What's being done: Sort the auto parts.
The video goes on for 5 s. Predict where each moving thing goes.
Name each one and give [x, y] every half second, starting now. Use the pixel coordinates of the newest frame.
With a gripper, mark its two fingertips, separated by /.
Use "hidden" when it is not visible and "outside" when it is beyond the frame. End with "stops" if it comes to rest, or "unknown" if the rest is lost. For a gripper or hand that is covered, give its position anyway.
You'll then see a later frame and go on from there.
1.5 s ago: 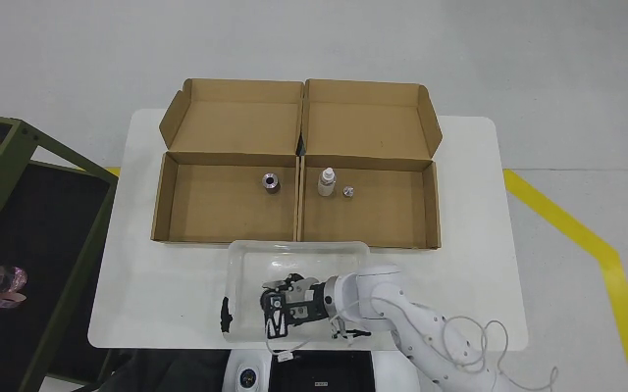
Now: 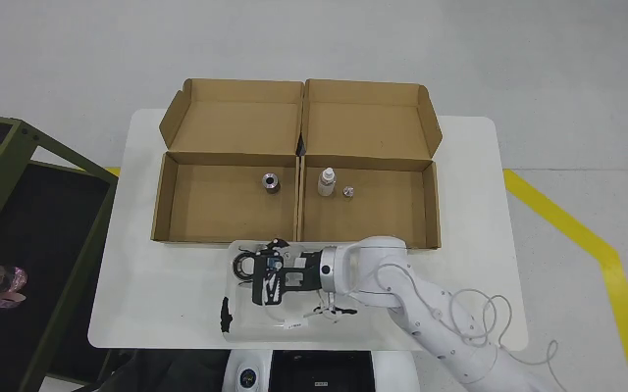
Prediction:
black cylindrical metal sleeve: [246, 266] [248, 233] [255, 206] hidden hidden hidden hidden [270, 208] stops
robot's right gripper: [241, 283]/[243, 248] [237, 251]/[243, 217] [246, 221]/[254, 191] [250, 214]/[258, 187] [255, 216]/[263, 191] [258, 219]/[266, 192] [247, 224]/[261, 173] [244, 227]/[262, 160] [306, 226]/[344, 157] [369, 228]/[422, 170] [399, 247]/[457, 196]

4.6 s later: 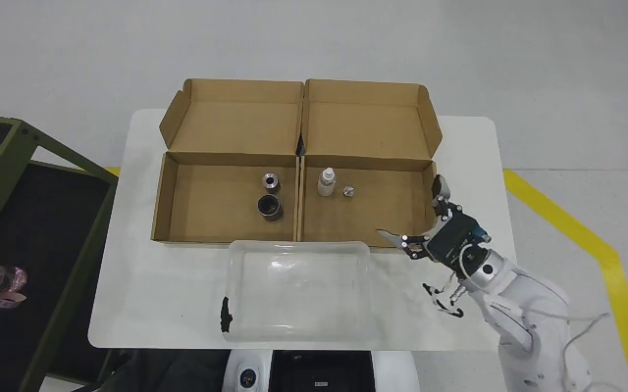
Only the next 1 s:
robot's right gripper: [376, 233]/[430, 177] [403, 249]/[461, 199] [411, 253]/[471, 204]

